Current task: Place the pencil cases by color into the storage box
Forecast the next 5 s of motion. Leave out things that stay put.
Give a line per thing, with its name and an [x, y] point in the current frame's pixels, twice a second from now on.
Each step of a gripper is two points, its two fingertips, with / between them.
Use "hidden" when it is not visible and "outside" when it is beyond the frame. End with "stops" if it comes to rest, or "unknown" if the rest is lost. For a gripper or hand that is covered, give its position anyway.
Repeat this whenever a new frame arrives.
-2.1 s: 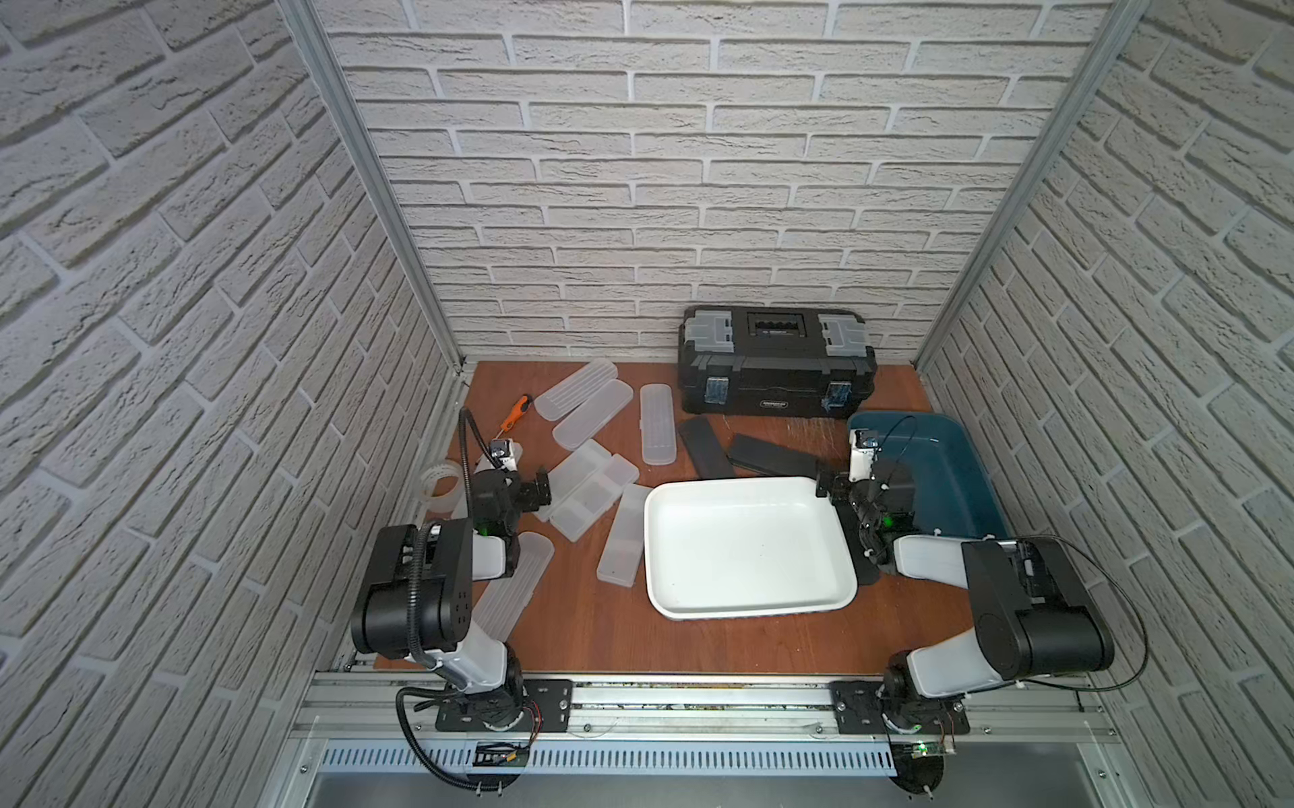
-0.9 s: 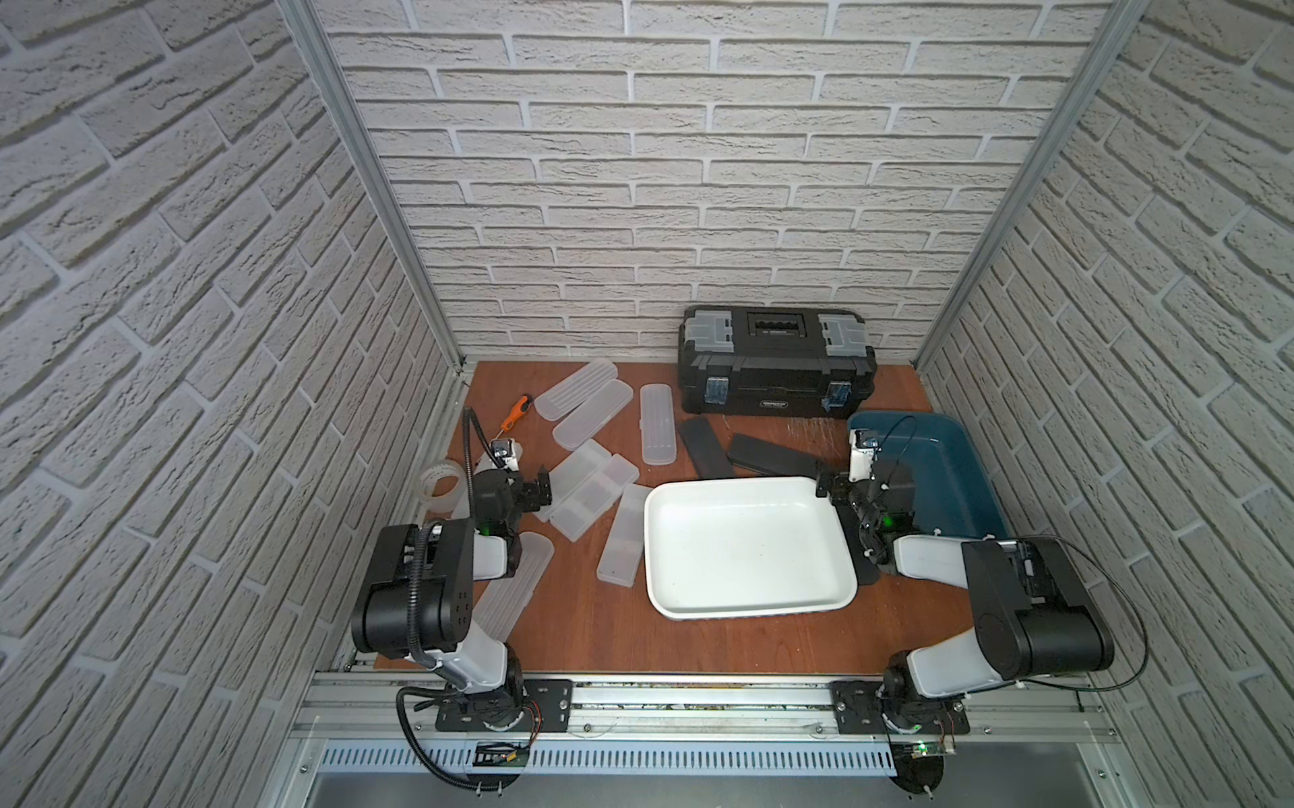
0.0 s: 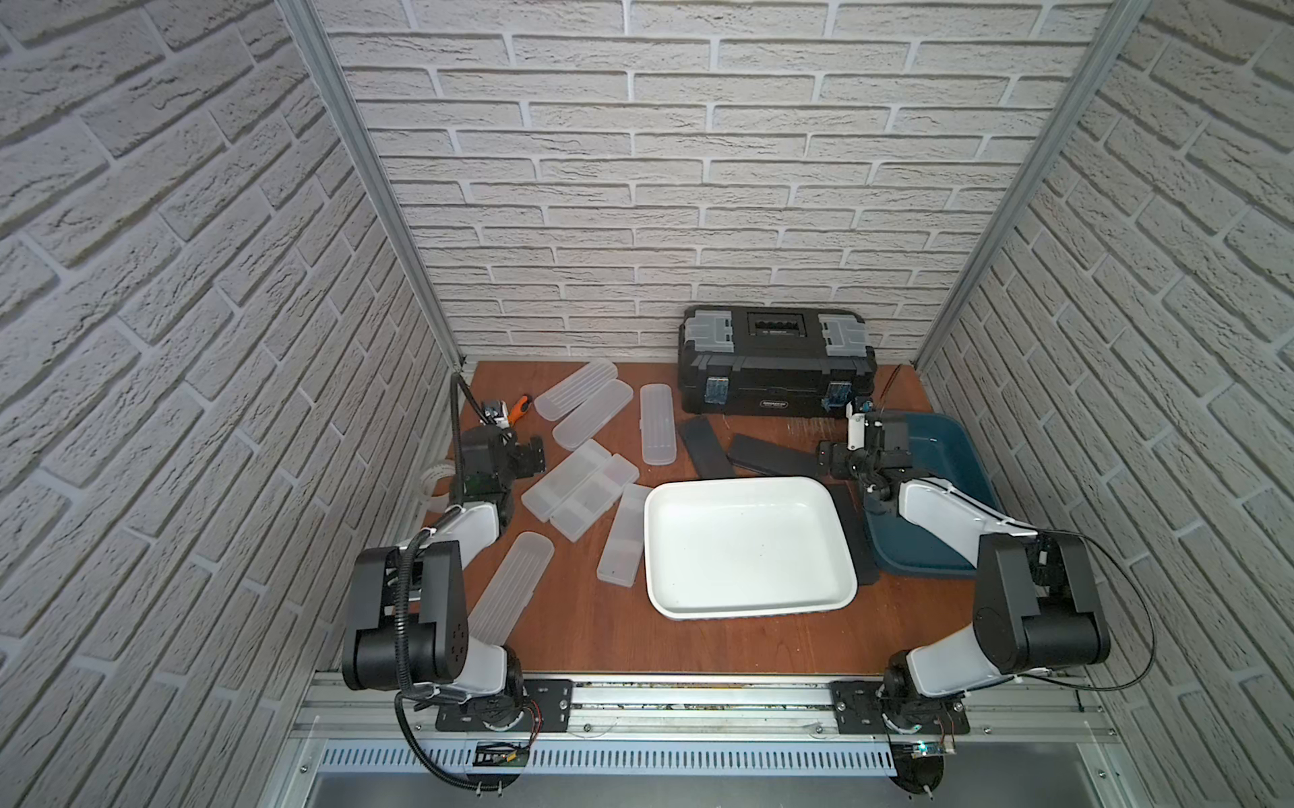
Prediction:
robot's left gripper: [486, 445]/[533, 437] [497, 425]/[545, 412] [518, 461]/[568, 453] [566, 511]/[614, 508] [581, 539]/[628, 539] [587, 551]/[633, 550] [588, 557]/[635, 557] [588, 558]/[634, 560] [585, 560]/[630, 563] [595, 546]/[635, 553] [592, 549]/[631, 555]
robot's right gripper: [818, 450]/[863, 451] [812, 436]/[859, 438] [751, 467]/[793, 452] [739, 466]/[778, 444] [737, 461]/[775, 436] [736, 464]/[773, 437] [728, 477]/[764, 448] [720, 491]/[755, 460] stops

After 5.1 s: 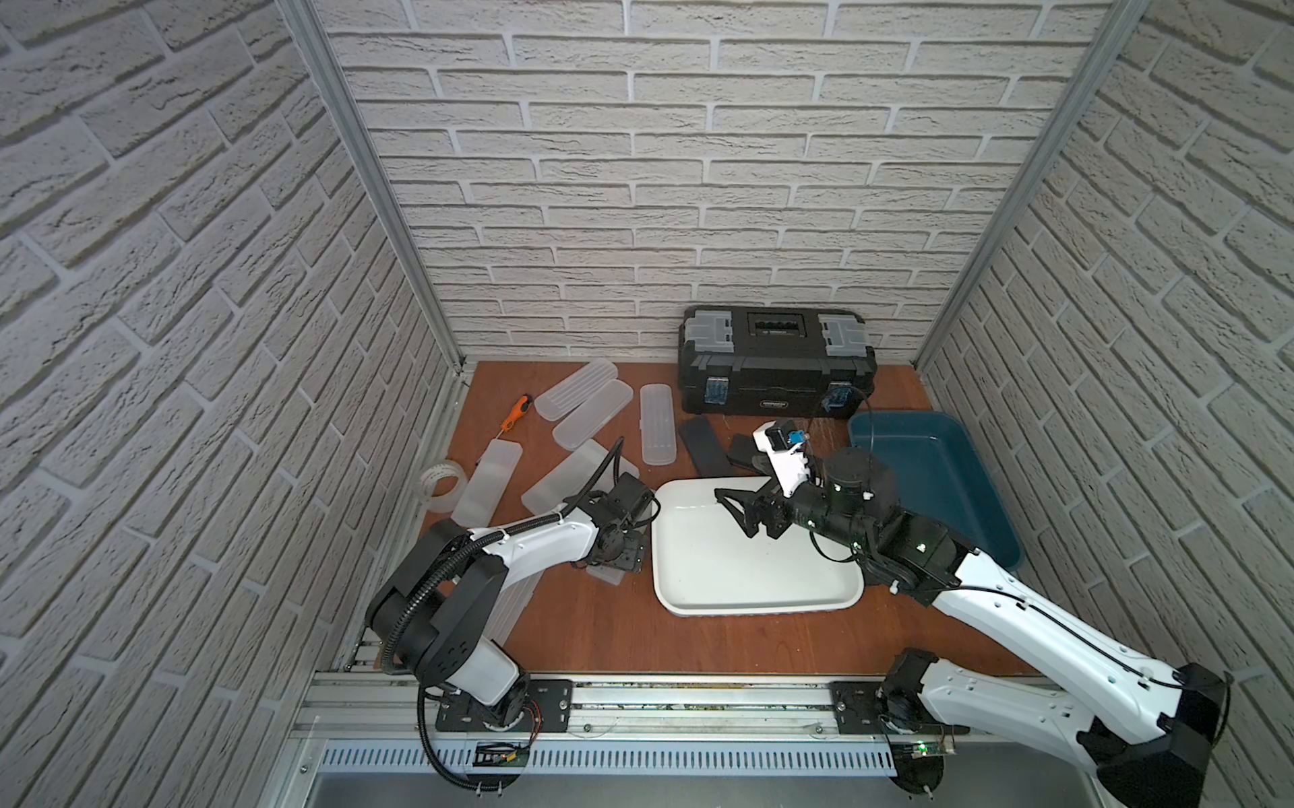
translucent white pencil case: [621, 535] [616, 534] [609, 533] [634, 519] [658, 510] [676, 527] [691, 544] [689, 548] stops
robot's left gripper: [593, 550]/[631, 555] [595, 551]/[629, 554] [583, 550]/[618, 551] [587, 536]/[624, 532] [641, 529]/[678, 527] [673, 544]/[711, 541] [677, 566]/[715, 561] [671, 571]/[707, 565] [665, 570]/[701, 562] [664, 571]/[699, 565] [672, 549]/[720, 547]
robot's right gripper: [716, 493]/[751, 462] [713, 494]/[750, 465] [708, 497]/[745, 470] [719, 483]/[760, 465] [743, 465]/[790, 454] [777, 459]/[825, 453] [788, 464]/[836, 459] [787, 471]/[835, 465] stops

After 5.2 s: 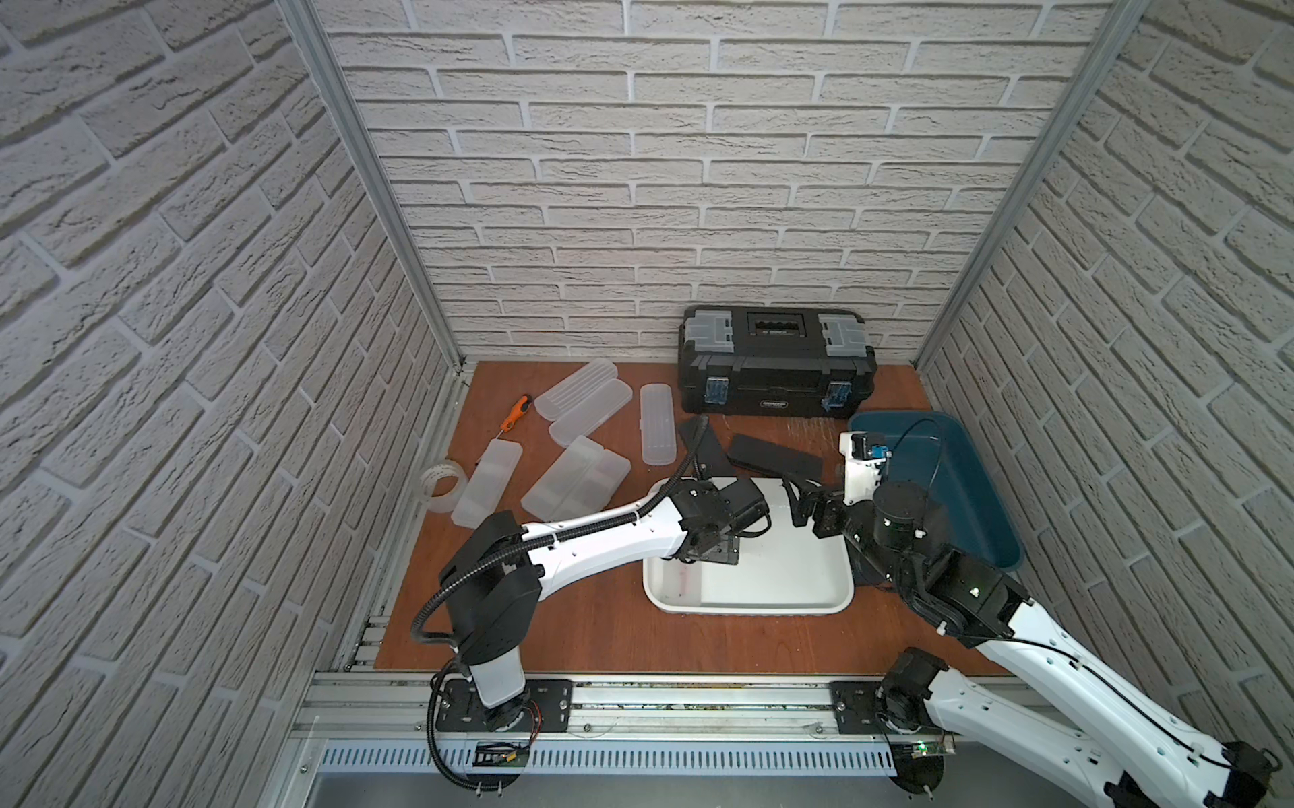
robot's left gripper: [667, 538]/[718, 539] [586, 511]/[641, 507] [534, 483]/[588, 476] [587, 427]/[630, 424] [619, 427]/[658, 422] [633, 428]/[671, 422] [642, 428]/[679, 423] [640, 432]/[673, 428] stops
robot's right gripper: [786, 475]/[836, 468] [770, 477]/[817, 465] [670, 484]/[708, 459] [708, 462]/[752, 440] [734, 486]/[779, 464] stops

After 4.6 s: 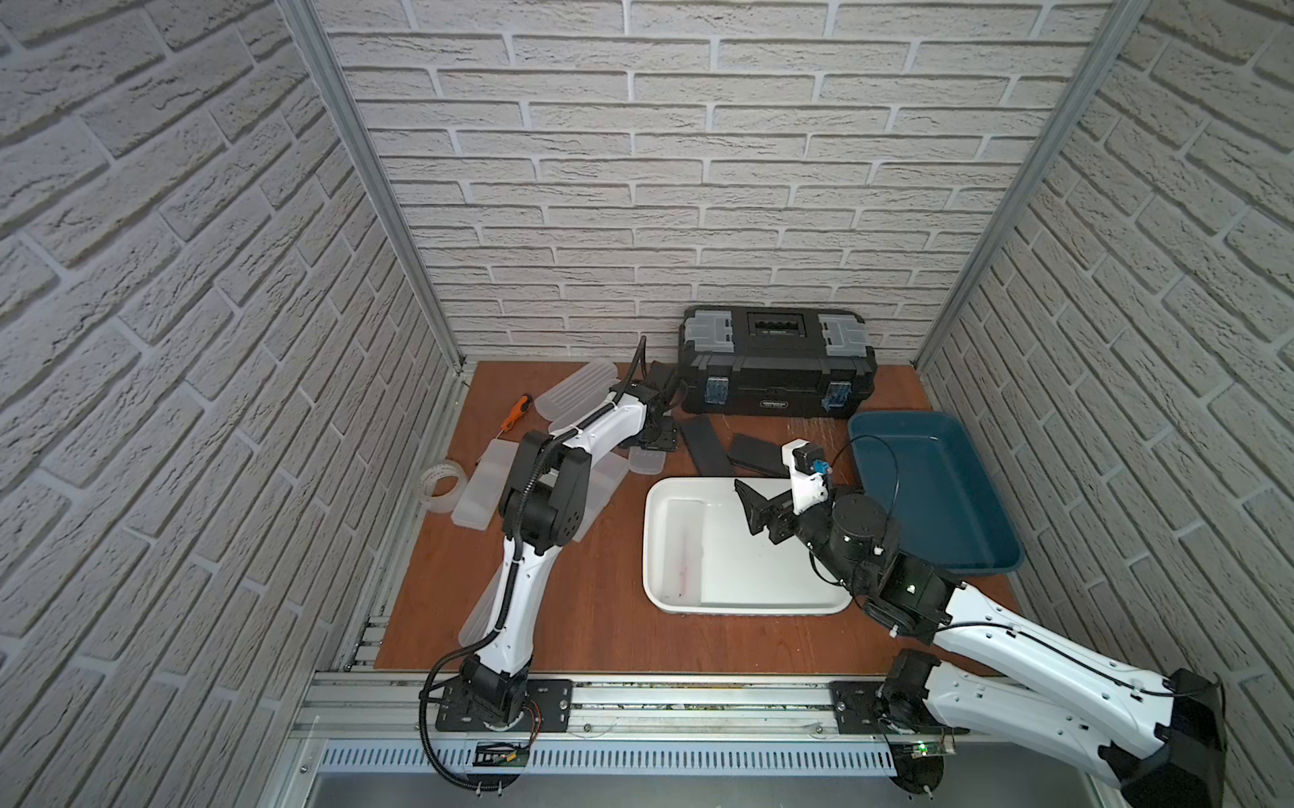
translucent white pencil case: [651, 432] [649, 428] [643, 424] [672, 469] [702, 513] [720, 537] [722, 551] stops
robot's left gripper: [635, 440]/[667, 439] [632, 434]/[665, 433] [626, 429]/[660, 426] [664, 460]/[701, 459] [684, 527]/[724, 529] [699, 543]/[739, 543] [700, 558]/[739, 556] stops
robot's right gripper: [736, 482]/[782, 461] [733, 484]/[779, 462] [734, 485]/[780, 465] [750, 480]/[798, 463] [773, 473]/[824, 461] [774, 473]/[825, 462] [776, 472]/[827, 461] [791, 470]/[843, 465] [808, 444]/[854, 445] [809, 465]/[846, 470] [809, 473]/[846, 478]

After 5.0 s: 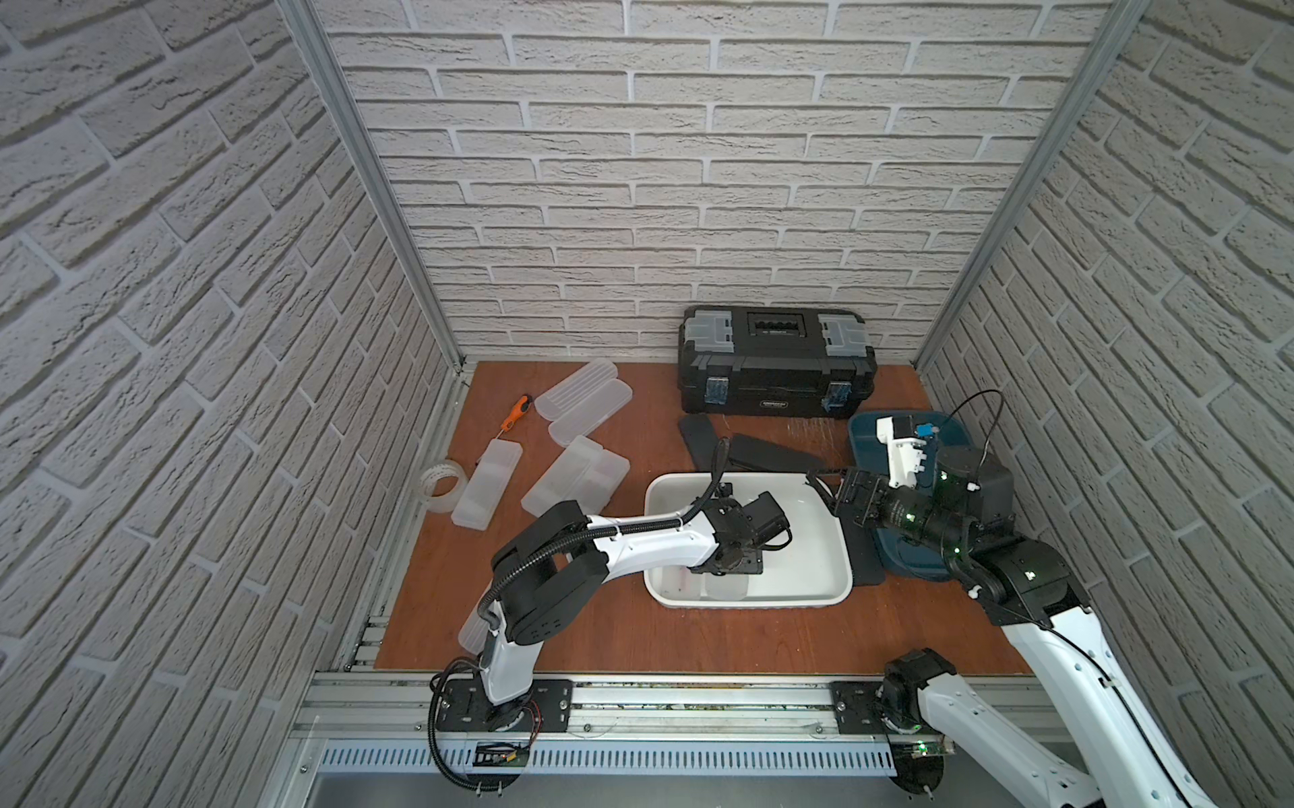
robot's left gripper: [708, 557]/[746, 553] [704, 539]/[755, 539] [604, 459]/[658, 452] [530, 472]/[583, 469] [508, 516]/[560, 515] [515, 544]/[562, 519] [501, 592]/[525, 539] [505, 607]/[506, 552] [515, 615]/[514, 562] [513, 613]/[510, 560] [506, 601]/[496, 552]
robot's right gripper: [809, 473]/[846, 478] [816, 474]/[855, 479] [793, 458]/[831, 466] [710, 486]/[742, 473] [706, 506]/[736, 488] stops

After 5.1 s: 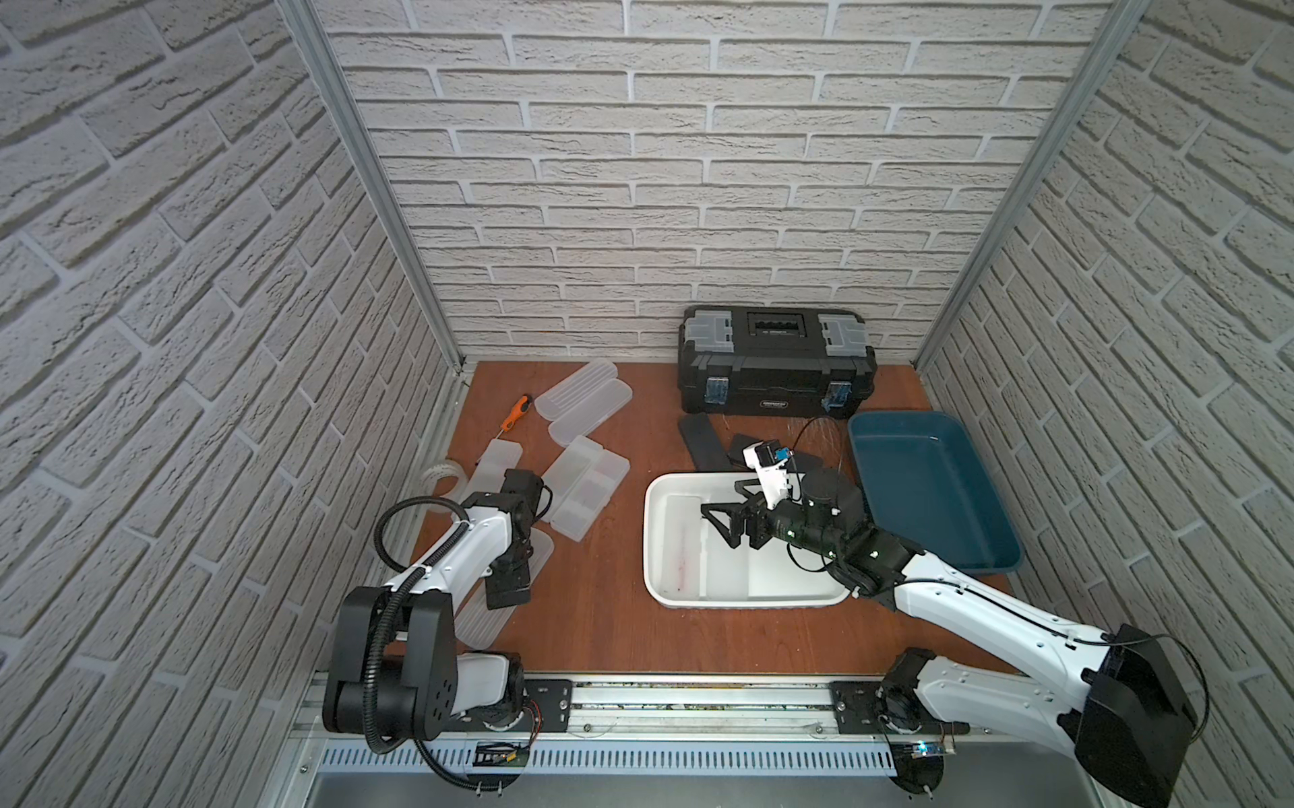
robot's left gripper: [507, 604]/[497, 555] [507, 563]/[515, 518] [505, 542]/[543, 509] [503, 519]/[544, 489] [523, 509]/[562, 484] [529, 527]/[569, 502] [561, 531]/[602, 511] [521, 486]/[573, 481] [513, 524]/[559, 540] [514, 534]/[556, 553] [511, 536]/[552, 555]

